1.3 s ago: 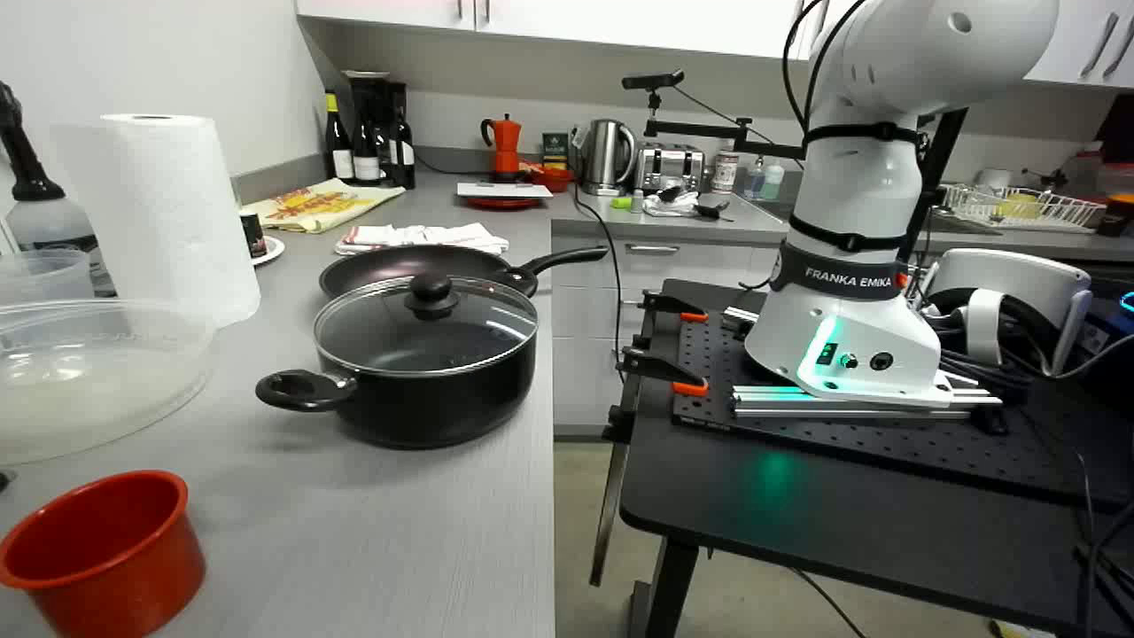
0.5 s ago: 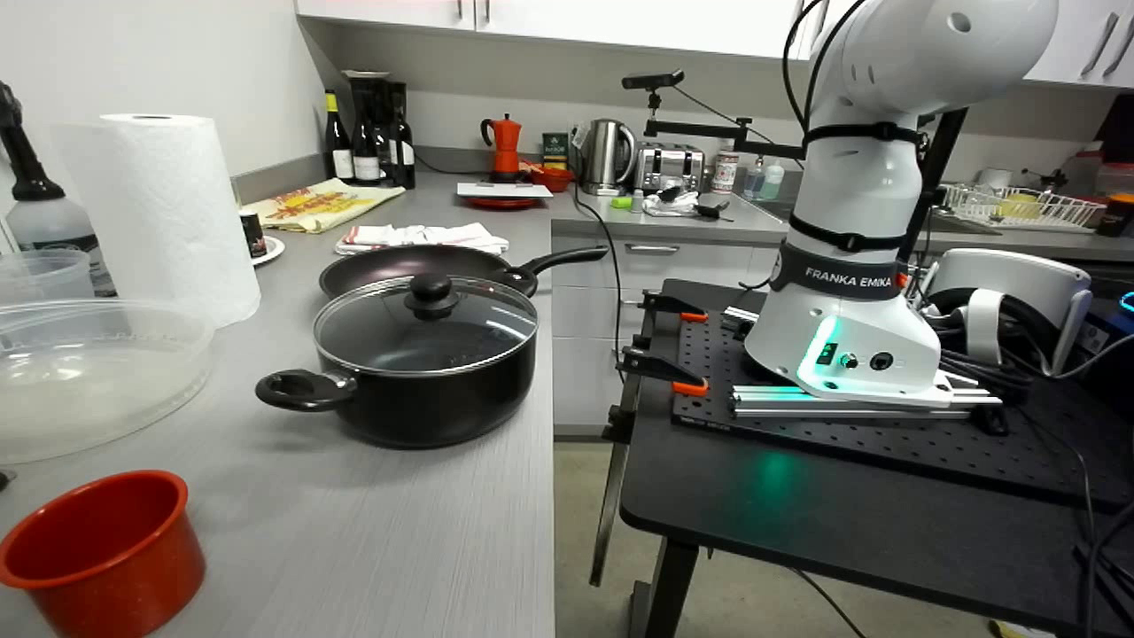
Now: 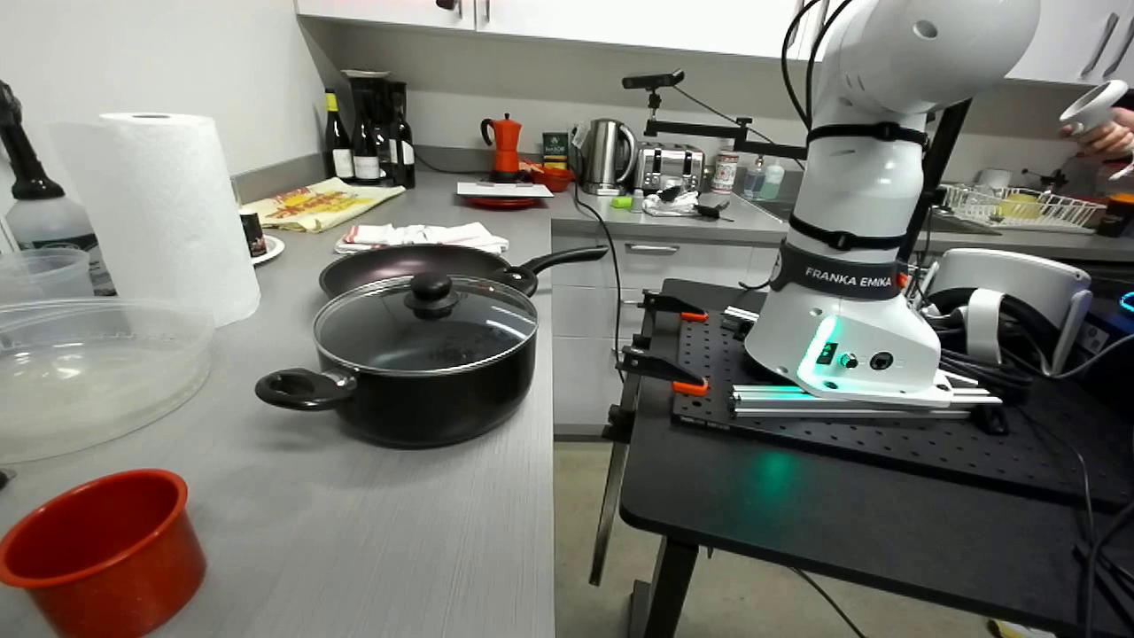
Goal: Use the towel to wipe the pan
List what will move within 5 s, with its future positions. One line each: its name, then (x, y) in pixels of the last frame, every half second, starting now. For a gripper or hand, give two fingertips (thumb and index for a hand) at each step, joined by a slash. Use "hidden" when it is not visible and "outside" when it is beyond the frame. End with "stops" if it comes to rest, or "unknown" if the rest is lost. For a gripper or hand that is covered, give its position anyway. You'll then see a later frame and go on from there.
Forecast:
white VR controller: (1095, 108) (1065, 152) (1035, 196) (1006, 237) hidden hidden hidden hidden hidden hidden hidden
human hand: (1109, 112)/(1063, 131) (1080, 155)/(1043, 170) (1051, 199)/(1022, 210) (1024, 239)/(1003, 246) outside outside outside outside outside outside outside
gripper: (443, 9)/outside (462, 34)/(410, 9) (497, 69)/(449, 52) (514, 117)/(471, 107) (509, 169)/(470, 164) (508, 210)/(473, 207) (499, 225)/(465, 221) (490, 237)/(457, 230) (489, 247)/(456, 241) (482, 246)/(459, 242) (467, 242)/(462, 241)

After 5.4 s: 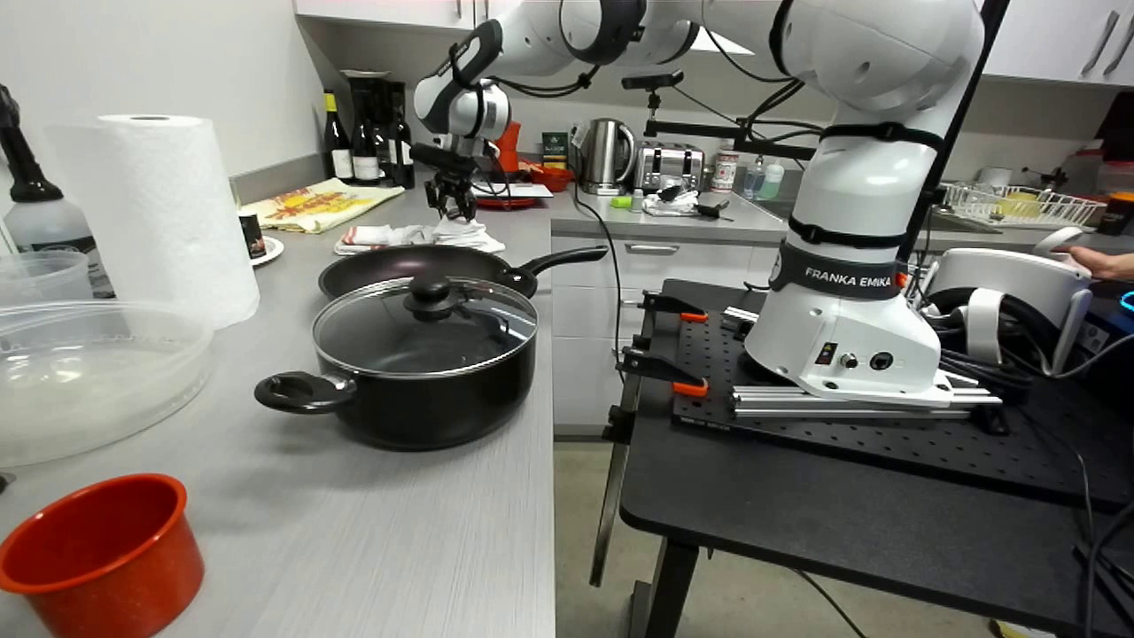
white towel with red stripes: (459, 236) (436, 211) (425, 204) (416, 198) (416, 190) (463, 183) (473, 167) (467, 179) (483, 216) (491, 237) (495, 251)
white VR controller: (1056, 245) (1078, 206) hidden hidden hidden hidden (1113, 113) (1110, 171) (1097, 237) (1103, 258) (1116, 265)
human hand: (1072, 250)/(1051, 259) (1090, 207)/(1052, 222) outside outside outside outside (1129, 126)/(1097, 140) (1127, 177)/(1097, 196) (1119, 234)/(1091, 253) (1123, 255)/(1103, 272) (1130, 262)/(1120, 278)
gripper: (448, 225)/(448, 225) (418, 172)/(418, 172) (393, 143)/(393, 143) (395, 143)/(395, 143) (422, 156)/(422, 156) (470, 133)/(470, 133) (474, 78)/(474, 78) (479, 67)/(479, 67) (487, 152)/(487, 152) (482, 207)/(482, 207) (477, 226)/(477, 226)

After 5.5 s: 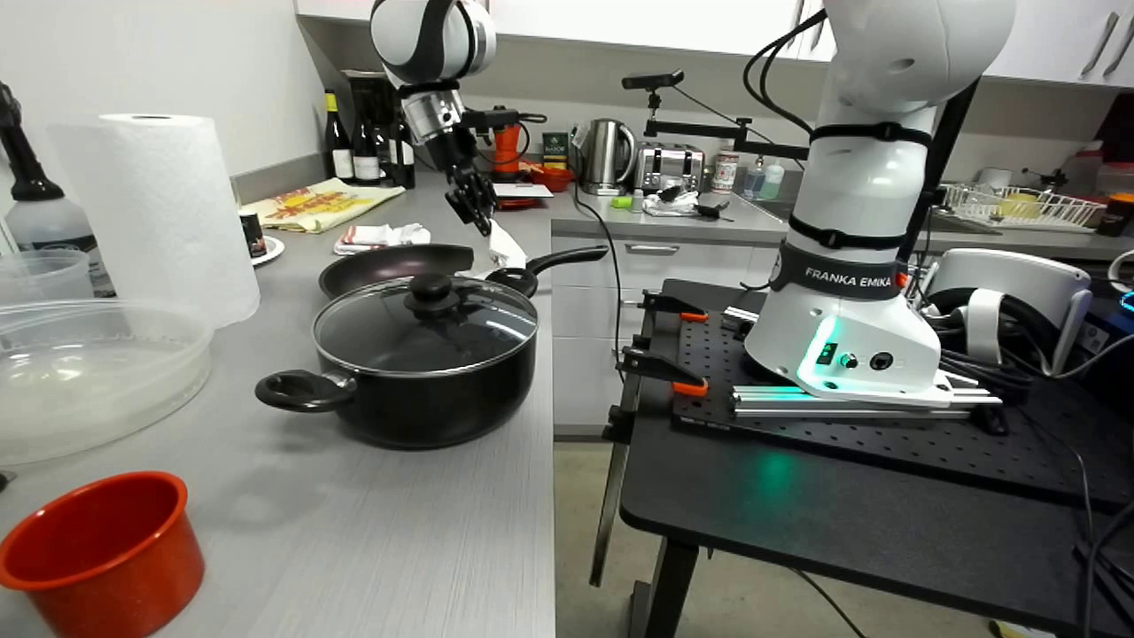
white VR controller: (1123, 271) (1122, 234) (1102, 182) (1066, 116) (1025, 85) (1054, 99) (1074, 97) (1075, 104) (1082, 116) (1093, 145) (1101, 158)
human hand: outside outside (1114, 183)/(1076, 203) (1082, 121)/(1039, 134) (1041, 90)/(1003, 104) (1070, 105)/(1032, 119) (1090, 103)/(1051, 117) (1093, 109)/(1054, 124) (1099, 123)/(1059, 136) (1110, 154)/(1067, 165) (1116, 168)/(1071, 176)
gripper: (492, 237)/(492, 238) (503, 228)/(494, 237) (475, 167)/(453, 182) (475, 151)/(448, 166) (476, 156)/(450, 171) (478, 197)/(458, 215) (486, 225)/(470, 243) (491, 242)/(482, 255) (484, 260)/(483, 262) (473, 281)/(473, 282) (461, 286)/(461, 287)

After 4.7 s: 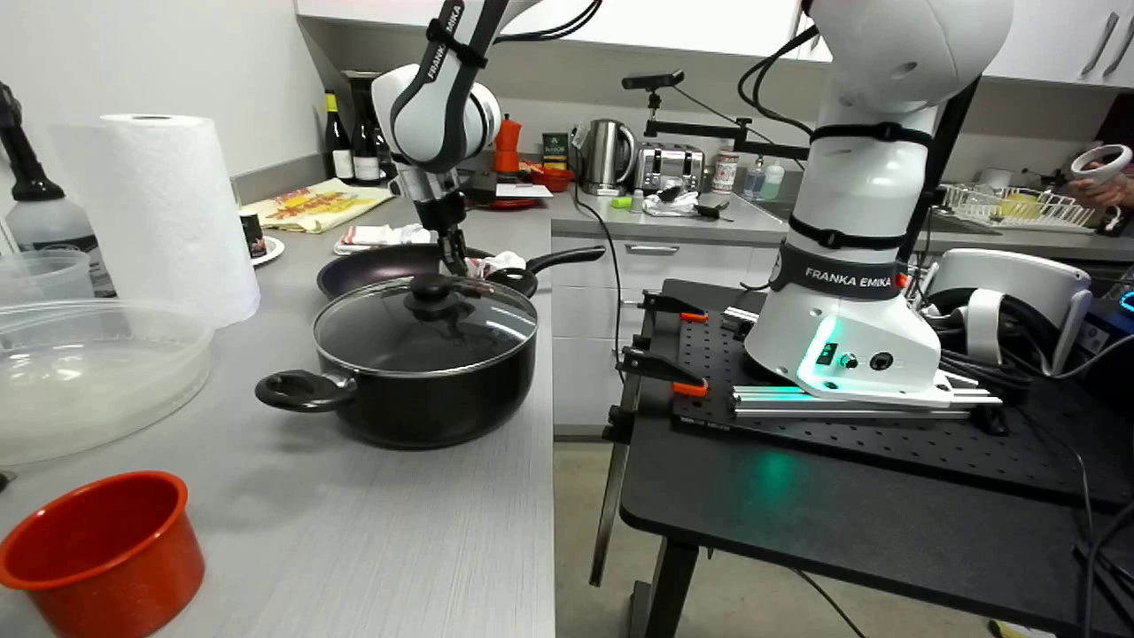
white towel with red stripes: (482, 269) (475, 268) (453, 268) (439, 268) (428, 271) (408, 280) (381, 289) (372, 289) (381, 278) (371, 278) (340, 290)
black frying pan: (427, 278) (415, 278) (392, 282) (385, 284) (385, 284) (385, 284) (385, 284) (385, 284) (385, 284) (377, 286) (366, 291)
white VR controller: (1100, 165) (1102, 151) (1095, 126) (1096, 128) (1106, 128) (1108, 130) (1109, 133) (1062, 159) (1045, 163) (1097, 162) hidden
human hand: (1116, 174)/(1072, 183) (1115, 161)/(1070, 170) (1104, 137)/(1063, 142) (1105, 140)/(1064, 144) (1117, 144)/(1074, 144) (1119, 147)/(1077, 145) (1121, 150)/(1080, 148) (1071, 174)/(1030, 172) (1054, 177)/(1015, 177) (1107, 177)/(1068, 179) outside
gripper: (469, 287)/(468, 289) (457, 285)/(457, 286) (432, 283)/(432, 284) (416, 283)/(417, 285) (405, 288)/(406, 289) (387, 296)/(387, 298) (367, 306)/(368, 308) (363, 304)/(364, 306) (377, 280)/(377, 282) (372, 278)/(372, 280) (333, 295)/(334, 297)

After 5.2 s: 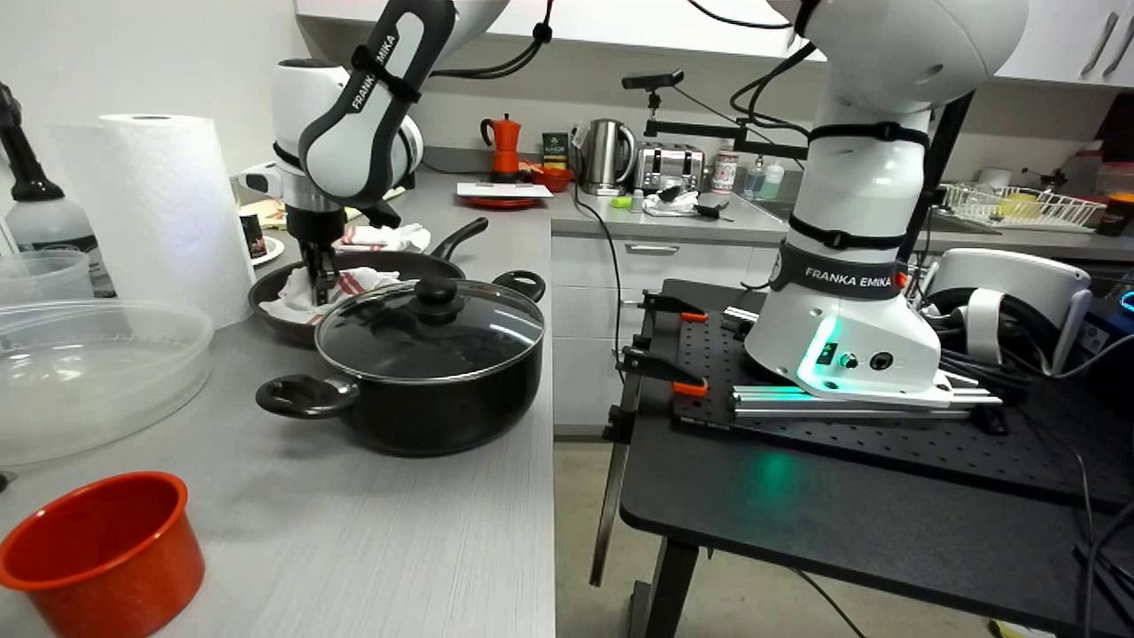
white towel with red stripes: (326, 296) (323, 297) (341, 292) (374, 278) (374, 278) (358, 293) (377, 294) (405, 291) (423, 286) (419, 278) (417, 275)
black frying pan: (361, 292) (363, 292) (374, 288) (390, 282) (390, 282) (386, 285) (395, 282) (407, 279) (416, 276) stops
white VR controller: hidden hidden (1084, 152) (1079, 145) hidden hidden hidden hidden (1110, 129) (1085, 135) (1085, 100)
human hand: outside outside (1092, 168)/(1051, 166) (1086, 161)/(1045, 159) outside outside outside outside (1120, 146)/(1076, 143) (1094, 153)/(1049, 146) (1092, 116)/(1048, 109)
gripper: (320, 303)/(321, 305) (307, 313)/(308, 315) (330, 299)/(331, 301) (369, 279)/(370, 281) (368, 281)/(368, 283) (348, 303)/(349, 305) (359, 323)/(360, 325) (395, 319)/(397, 320) (412, 298)/(412, 300) (411, 283)/(410, 284) (412, 274)/(411, 276)

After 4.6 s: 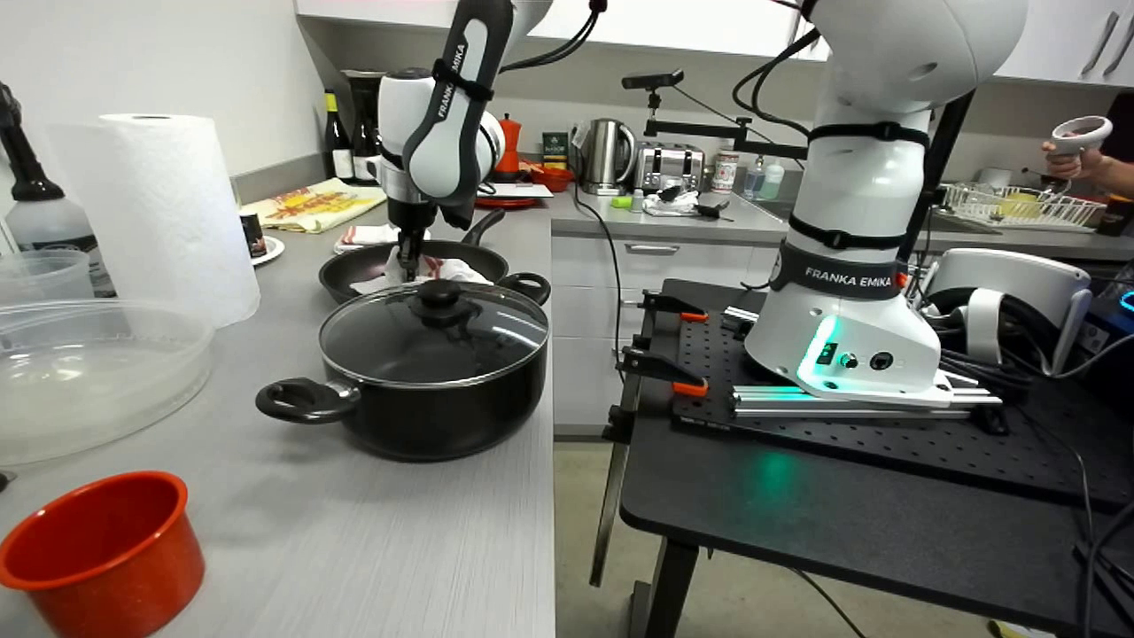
white towel with red stripes: (418, 276) (417, 275) (415, 263) (409, 243) (416, 226) (427, 215) (433, 228) (430, 246) stops
white VR controller: (1079, 136) (1086, 91) (1055, 62) (1024, 77) (992, 94) (966, 114) (973, 138) (999, 130) (1025, 116) (1050, 103) (1058, 111)
human hand: (1088, 154)/(1044, 147) (1092, 107)/(1050, 100) (1060, 76)/(1020, 72) (1034, 91)/(995, 91) (1002, 106)/(974, 108) (976, 123)/(956, 128) (987, 144)/(961, 152) (1015, 138)/(982, 143) (1038, 126)/(1000, 129) (1060, 116)/(1018, 118) (1068, 126)/(1027, 126)
gripper: (412, 279)/(411, 281) (409, 274)/(408, 276) (386, 241)/(385, 243) (387, 185)/(385, 187) (406, 166)/(404, 167) (438, 134)/(436, 135) (464, 161)/(462, 161) (470, 200)/(456, 203) (452, 195)/(421, 203) (423, 214)/(395, 231) (422, 234)/(404, 256)

